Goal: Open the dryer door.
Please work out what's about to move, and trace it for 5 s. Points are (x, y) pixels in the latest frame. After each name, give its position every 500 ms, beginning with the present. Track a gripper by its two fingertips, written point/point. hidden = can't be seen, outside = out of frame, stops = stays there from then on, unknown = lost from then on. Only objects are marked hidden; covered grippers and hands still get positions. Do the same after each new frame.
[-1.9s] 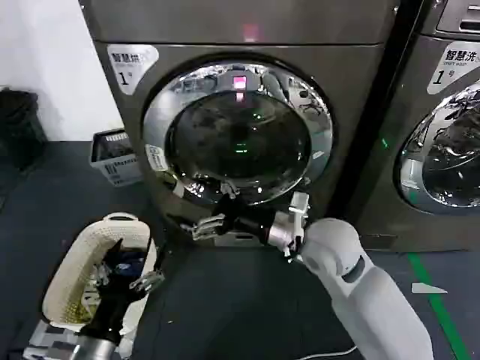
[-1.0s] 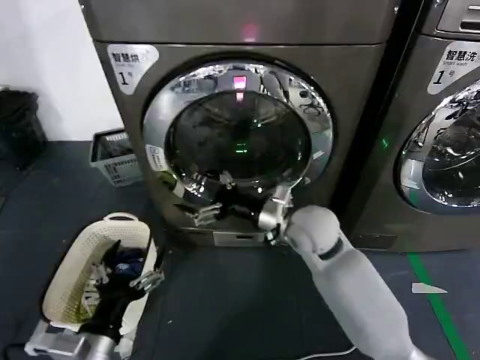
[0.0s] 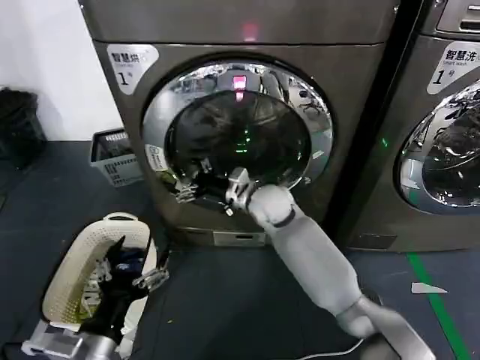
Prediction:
round glass dryer door with chrome rim: (238, 133) (238, 133) (238, 134) (236, 142) (235, 150) (234, 158) (235, 166) (240, 179) (244, 185) (249, 191) (254, 196)
left gripper: (125, 236)/(169, 242) (125, 237)/(169, 243) (128, 237)/(172, 245) (109, 232)/(153, 239) (90, 227)/(134, 233) (71, 222)/(115, 227) (66, 210)/(108, 213) (68, 198)/(106, 199) (113, 187)/(145, 195) (152, 187)/(180, 205) (188, 190)/(210, 219)
right gripper: (160, 180)/(185, 157) (150, 182)/(173, 156) (146, 182)/(169, 155) (146, 202)/(167, 168) (146, 222)/(164, 182) (146, 241)/(162, 196) (171, 260)/(176, 213) (196, 289)/(193, 237) (230, 287)/(218, 238) (296, 257)/(296, 220) (368, 222)/(387, 198)

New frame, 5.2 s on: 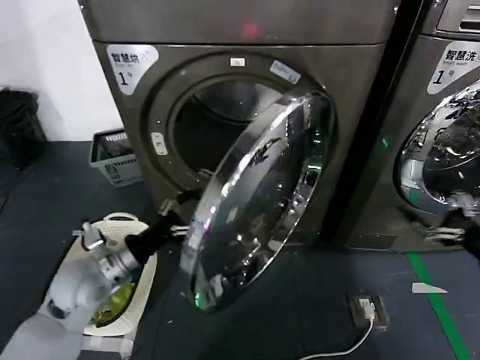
round glass dryer door with chrome rim: (257, 199) (279, 212) (310, 226) (373, 230) (415, 219) (429, 202) (430, 190) (429, 182) (428, 179) stops
left gripper: (203, 191)/(222, 224) (234, 200)/(255, 236) (268, 210)/(291, 246) (312, 215)/(335, 248) (351, 214)/(376, 248) (380, 212)/(410, 245) (392, 209)/(423, 242) (389, 204)/(418, 236) (386, 198)/(417, 229) (375, 179)/(411, 209) (340, 171)/(375, 201)

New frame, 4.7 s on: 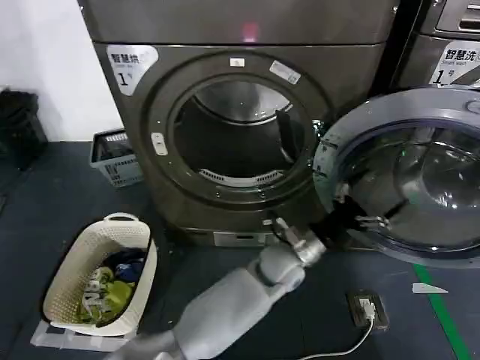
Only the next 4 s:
left gripper: (369, 170)/(408, 200) (321, 171)/(353, 202) (267, 176)/(290, 207) (196, 194)/(208, 228) (150, 207)/(155, 245) (122, 230)/(121, 268) (103, 247)/(98, 284) (94, 252)/(88, 288) (92, 254)/(85, 290)

